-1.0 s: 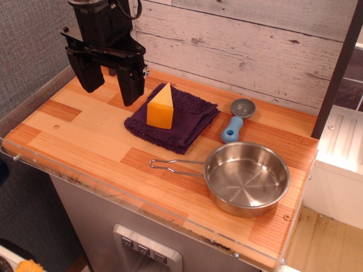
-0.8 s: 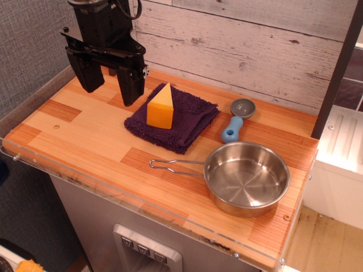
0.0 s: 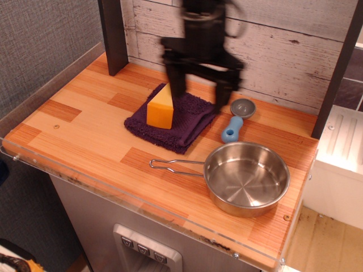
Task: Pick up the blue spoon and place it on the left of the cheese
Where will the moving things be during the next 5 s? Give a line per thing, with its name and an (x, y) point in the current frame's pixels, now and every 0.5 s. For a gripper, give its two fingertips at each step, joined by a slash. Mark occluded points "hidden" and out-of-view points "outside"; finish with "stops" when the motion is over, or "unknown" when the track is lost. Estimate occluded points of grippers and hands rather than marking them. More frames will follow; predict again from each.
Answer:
blue-handled grey spoon: (238, 120) (238, 120) (238, 120) (240, 121) (243, 108) (189, 77) (107, 57) (91, 77) (103, 97) stops
black robot gripper: (178, 95)/(220, 110) (209, 109)/(250, 125) (213, 123)/(252, 138) (221, 134)/(250, 143) (226, 125)/(248, 134) (173, 93)/(194, 102) (94, 73)/(112, 80) (73, 94)/(90, 101) (84, 112)/(99, 119) (69, 88)/(95, 102) (47, 60)/(83, 74)

